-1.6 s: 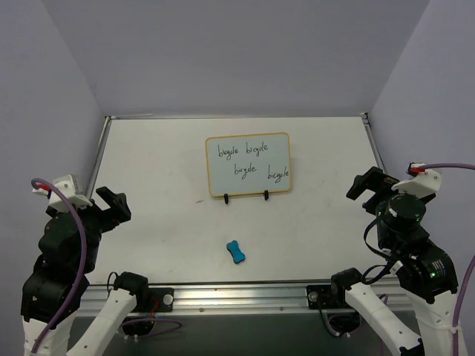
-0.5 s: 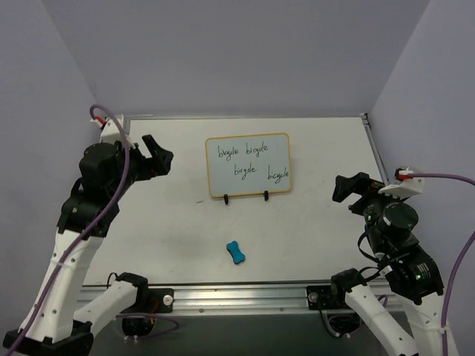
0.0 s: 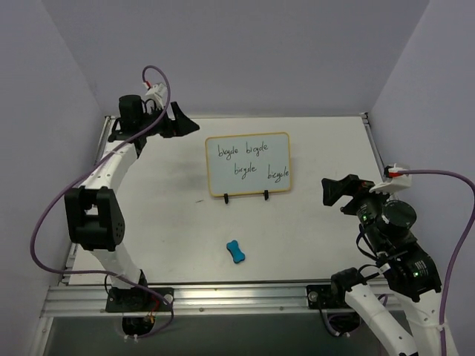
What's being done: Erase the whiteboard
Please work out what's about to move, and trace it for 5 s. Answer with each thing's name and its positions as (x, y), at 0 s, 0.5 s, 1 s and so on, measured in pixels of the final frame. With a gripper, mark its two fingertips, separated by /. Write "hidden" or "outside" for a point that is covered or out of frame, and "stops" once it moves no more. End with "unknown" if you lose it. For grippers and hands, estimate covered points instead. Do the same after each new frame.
robot's left gripper: (186, 127)/(200, 127) (204, 151)/(211, 148) (209, 140)/(212, 140) (215, 142)/(216, 141) (216, 144)/(216, 144) (214, 146)/(214, 146) (211, 147)/(211, 147) stops
robot's right gripper: (323, 179)/(350, 184) (322, 183)/(349, 187) (320, 184)/(347, 187) (320, 184)/(346, 187) (314, 186)/(339, 188) (263, 210)/(282, 208) (220, 235)/(240, 226) (224, 244)/(237, 237) (225, 253)/(237, 246) (230, 255)/(238, 250) (232, 254)/(236, 251)

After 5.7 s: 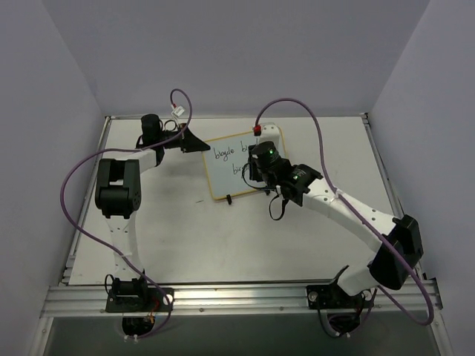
robot's right gripper: (251, 168)/(256, 167) (222, 153)/(227, 152) (207, 151)/(211, 150) (210, 149)/(215, 148) (222, 147)/(226, 147) (232, 143)/(237, 143) (211, 145)/(215, 144) (215, 154)/(219, 154) (230, 160)/(234, 161) (233, 153)/(238, 154) (249, 143)/(253, 144)

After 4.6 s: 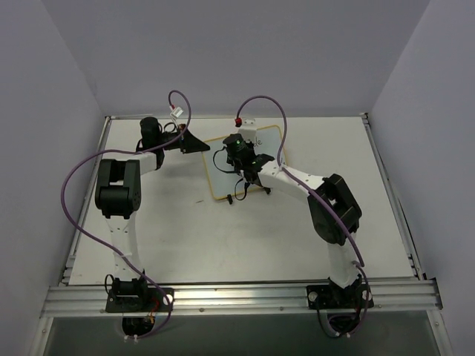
robot's right gripper: (233, 152)/(238, 152) (257, 140)/(261, 141) (249, 140)/(253, 140) (232, 146)/(236, 147) (261, 163)/(265, 164) (212, 179)/(216, 178) (261, 163)/(265, 163) (238, 178)/(243, 177) (240, 171)/(244, 170) (278, 165)/(282, 166) (262, 172)/(266, 173)

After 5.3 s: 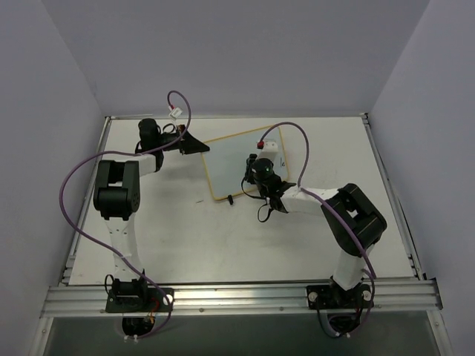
blue bone-shaped eraser: hidden hidden hidden hidden (282, 163) (284, 164) (285, 165) (280, 158) (269, 149) (259, 155) (240, 149)
robot's right gripper: (249, 167)/(253, 167) (287, 162)/(291, 163) (285, 160)/(289, 161) (272, 153)/(276, 153) (277, 163)/(281, 165) (275, 157)/(279, 159) (280, 171)/(283, 172) (275, 152)/(279, 153) (257, 148)/(260, 148) (268, 164)/(271, 165) (241, 153)/(245, 153)

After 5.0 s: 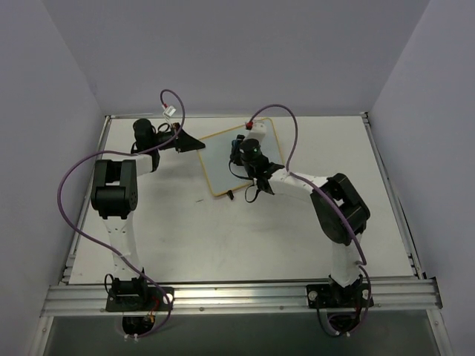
blue bone-shaped eraser: (238, 149) hidden hidden (294, 153) (309, 171) (294, 206) (287, 218) stops
robot's right gripper: (232, 150)/(236, 150) (246, 144)/(250, 145) (281, 141)/(285, 142) (274, 140)/(277, 141) (304, 176)/(309, 176) (289, 208)/(293, 208) (281, 219)/(287, 218) (279, 213)/(296, 212) (280, 208)/(299, 207) stops

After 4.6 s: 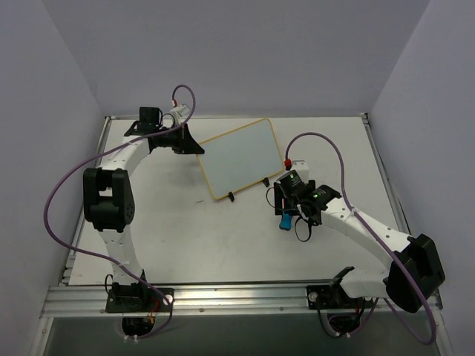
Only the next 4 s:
robot's left gripper: (203, 151)/(203, 151) (200, 151)/(201, 151) (190, 147)/(196, 149) (186, 145)/(199, 151) (180, 135)/(198, 143) (128, 123)/(158, 120) (97, 192)/(127, 182) (102, 196)/(133, 188) (102, 196)/(132, 188)
robot's right gripper: (280, 208)/(299, 207) (280, 209)/(298, 207) (279, 209)/(298, 208) (279, 210)/(297, 208) (278, 210)/(297, 208) (286, 188)/(312, 188) (325, 171)/(358, 178) (342, 179)/(374, 188) (332, 178)/(365, 185)

